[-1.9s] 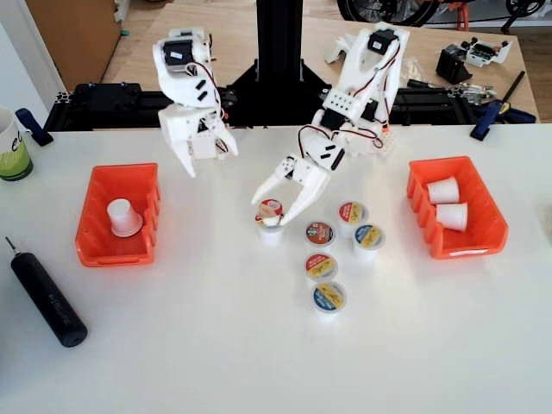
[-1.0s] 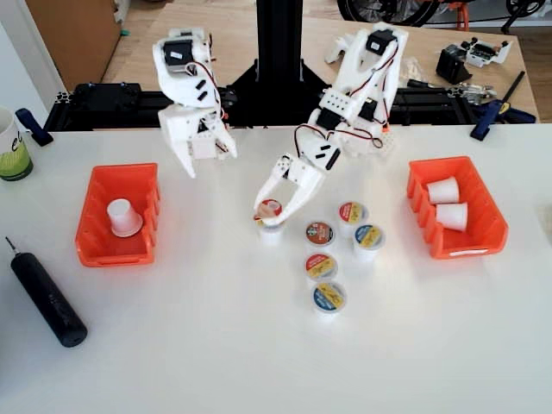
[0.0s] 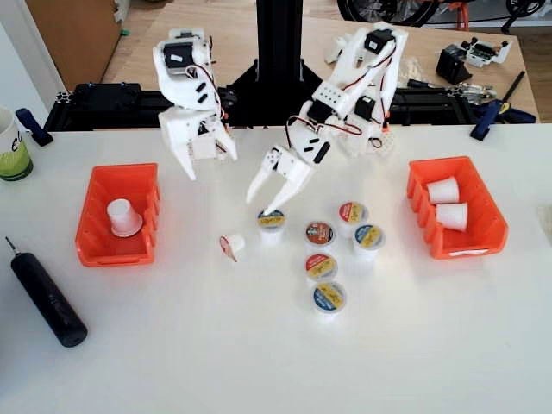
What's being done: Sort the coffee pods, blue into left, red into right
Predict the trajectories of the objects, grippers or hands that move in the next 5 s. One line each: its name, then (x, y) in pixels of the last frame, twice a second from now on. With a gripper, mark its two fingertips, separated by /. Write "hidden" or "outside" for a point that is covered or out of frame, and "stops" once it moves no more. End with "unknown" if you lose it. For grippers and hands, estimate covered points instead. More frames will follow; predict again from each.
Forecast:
blue-lidded coffee pod: (271, 226) (271, 226) (271, 226) (271, 226) (271, 226) (271, 226) (271, 229) (250, 214) (230, 200) (210, 185) (154, 182)
left gripper: (194, 179)/(235, 159) (221, 193)/(264, 164) (243, 218)/(283, 190) (254, 230)/(296, 203) (258, 235)/(300, 208) (255, 235)/(293, 211) (259, 237)/(289, 220) (237, 219)/(270, 205) (215, 201)/(250, 191) (193, 183)/(231, 176) (136, 176)/(177, 176)
right gripper: (248, 203)/(265, 214) (261, 174)/(293, 199) (304, 144)/(337, 165) (314, 142)/(348, 162) (316, 146)/(348, 164) (316, 149)/(347, 167) (317, 151)/(347, 167) (317, 152)/(347, 168) (317, 153)/(347, 169) (317, 154)/(347, 170) (314, 160)/(344, 175)

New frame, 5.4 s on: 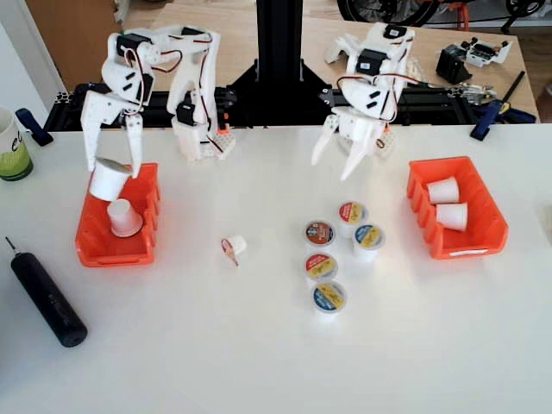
blue-lidded coffee pod: (110, 179) (122, 229) (122, 241) stops
red-lidded coffee pod: (352, 218) (352, 218) (352, 218) (352, 218) (352, 218) (352, 218) (352, 218) (352, 218) (352, 218) (353, 218) (378, 198)
left gripper: (91, 170)/(135, 177) (124, 167)/(160, 170) (182, 166)/(201, 163) (220, 172)/(232, 160) (231, 184)/(240, 169) (228, 192)/(235, 178) (226, 195)/(231, 180) (225, 196)/(231, 182) (223, 196)/(229, 183) stops
right gripper: (312, 164)/(342, 179) (317, 170)/(346, 184) (338, 173)/(363, 189) (357, 176)/(369, 197) (351, 186)/(353, 205) (347, 196)/(347, 214) (349, 202)/(349, 221) (349, 206)/(349, 226) (346, 212)/(347, 233) (346, 213)/(348, 233) (362, 193)/(385, 205)

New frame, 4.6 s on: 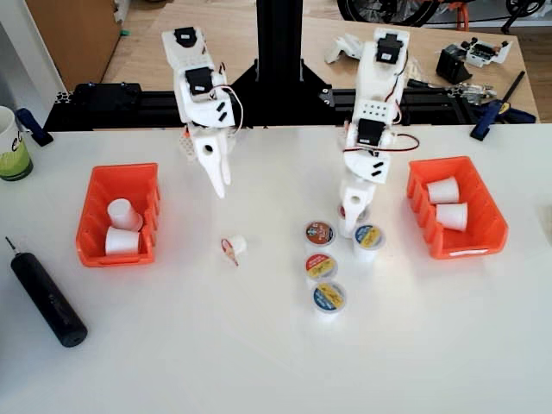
red-lidded coffee pod: (354, 217) (384, 193) (456, 182) (450, 202) (441, 204) stops
white coffee pod: (451, 216) (451, 216) (451, 217) (451, 221) (450, 231) stops
left gripper: (223, 198)/(229, 184) (223, 199)/(229, 186) (227, 203)/(232, 192) (237, 206)/(241, 194) (246, 204)/(251, 190) (276, 194)/(288, 178) (310, 200)/(328, 181) (343, 223)/(364, 196) (356, 235)/(377, 202) (356, 244)/(375, 214) (357, 250)/(377, 221)
right gripper: (347, 213)/(348, 232) (366, 188)/(394, 198) (437, 179)/(480, 173) (428, 180)/(478, 174) (348, 175)/(388, 187) (360, 182)/(400, 198) (375, 166)/(416, 180) (387, 136)/(429, 141) stops

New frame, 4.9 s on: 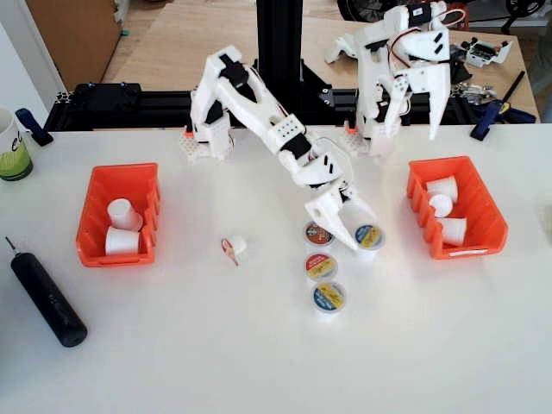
blue-lidded coffee pod: (368, 241) (368, 241) (372, 245) (375, 247) (377, 248) (378, 248) (379, 247) (364, 222) (338, 180) (288, 155) (191, 168)
left gripper: (357, 248)/(377, 220) (354, 255)/(376, 226) (361, 256)/(379, 229) (364, 256)/(381, 230) (367, 257)/(385, 226) (372, 261)/(392, 228) (376, 261)/(396, 232) (359, 236)/(381, 211) (331, 195)/(356, 173) (278, 169)/(309, 150) (176, 179)/(215, 169)
right gripper: (388, 135)/(432, 140) (388, 135)/(432, 140) (391, 138)/(431, 142) (392, 141)/(431, 143) (391, 142)/(431, 144) (390, 143)/(432, 145) (391, 144)/(433, 146) (392, 145)/(433, 147) (392, 147)/(434, 149) (388, 151)/(429, 153) (372, 155)/(411, 160)

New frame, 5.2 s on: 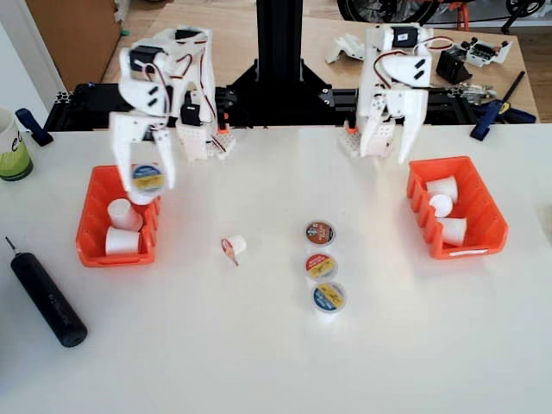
blue-lidded coffee pod: (146, 183) (110, 172) (110, 167) (128, 172) (138, 181) (135, 198) (132, 215) (130, 222) stops
left gripper: (129, 190)/(171, 186) (94, 182)/(135, 179) (99, 177)/(132, 173) (119, 179)/(150, 175) (124, 182)/(159, 178) (109, 187)/(154, 182) (94, 191)/(148, 187) (118, 200)/(160, 200) (200, 214)/(233, 208) (217, 219)/(249, 211) (215, 221)/(245, 213)
right gripper: (362, 155)/(400, 162) (348, 164)/(385, 173) (333, 168)/(365, 180) (344, 167)/(370, 178) (351, 167)/(374, 178) (354, 170)/(377, 179) (356, 174)/(381, 181) (357, 187)/(384, 190) (334, 206)/(365, 210) (303, 228)/(347, 245) (295, 246)/(342, 263)

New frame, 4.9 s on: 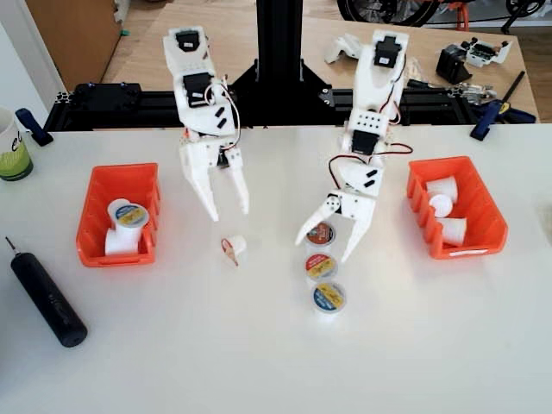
red-lidded coffee pod: (320, 270) (320, 270) (316, 270) (313, 278) (310, 279) (309, 280) (309, 280) (306, 288) stops
blue-lidded coffee pod: (328, 300) (328, 300) (328, 300) (327, 311) (327, 313) (327, 313) (327, 313) (326, 317) stops
left gripper: (216, 221)/(246, 213) (213, 222)/(243, 215) (214, 224)/(243, 217) (219, 234)/(249, 226) stops
right gripper: (296, 244)/(342, 261) (293, 254)/(339, 272) (294, 264)/(333, 279) (298, 267)/(331, 278) (292, 267)/(329, 282) (287, 270)/(327, 286) (286, 274)/(325, 290) (288, 278)/(323, 290) (279, 280)/(323, 293) (276, 285)/(322, 295) (277, 284)/(320, 295)

